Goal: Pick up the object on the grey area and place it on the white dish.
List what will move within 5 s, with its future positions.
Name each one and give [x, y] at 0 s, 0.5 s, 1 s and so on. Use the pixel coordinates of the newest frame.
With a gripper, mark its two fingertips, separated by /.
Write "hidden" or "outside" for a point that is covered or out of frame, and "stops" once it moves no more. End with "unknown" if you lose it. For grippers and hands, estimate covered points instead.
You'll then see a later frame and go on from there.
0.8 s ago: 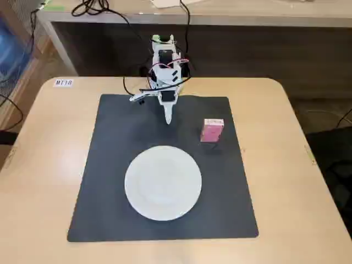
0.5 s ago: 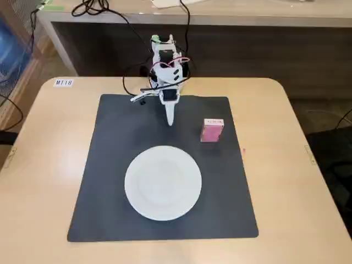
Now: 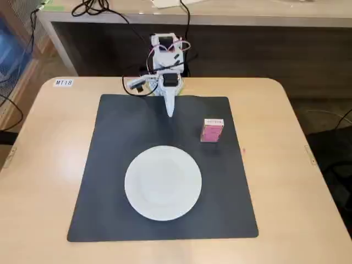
small pink box: [212, 130] [212, 130] [212, 130] [212, 130] [212, 130] [212, 130] [212, 131] [214, 135] [211, 149] [170, 168] [159, 171]
white robot gripper: [171, 117]/[171, 114] [194, 86]/[192, 84] [223, 93]/[221, 90] [230, 103]/[227, 100] [224, 119]/[219, 108] [218, 134]/[213, 117] [213, 143]/[209, 127] [214, 142]/[211, 134] [212, 156]/[210, 146] [171, 176]/[170, 165] [161, 178]/[160, 169]

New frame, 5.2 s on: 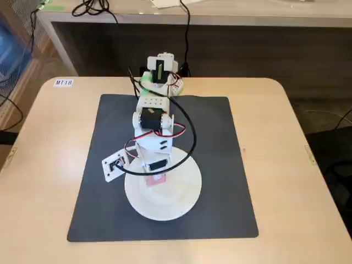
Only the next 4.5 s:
white robot gripper: [157, 179]/[156, 170] [160, 188]/[156, 172] [163, 196]/[156, 173] [158, 184]/[153, 160] [153, 172]/[150, 147] [156, 153]/[154, 135] [160, 133]/[159, 124] [164, 118]/[164, 115] [165, 123]/[165, 121] [166, 124]/[166, 122]

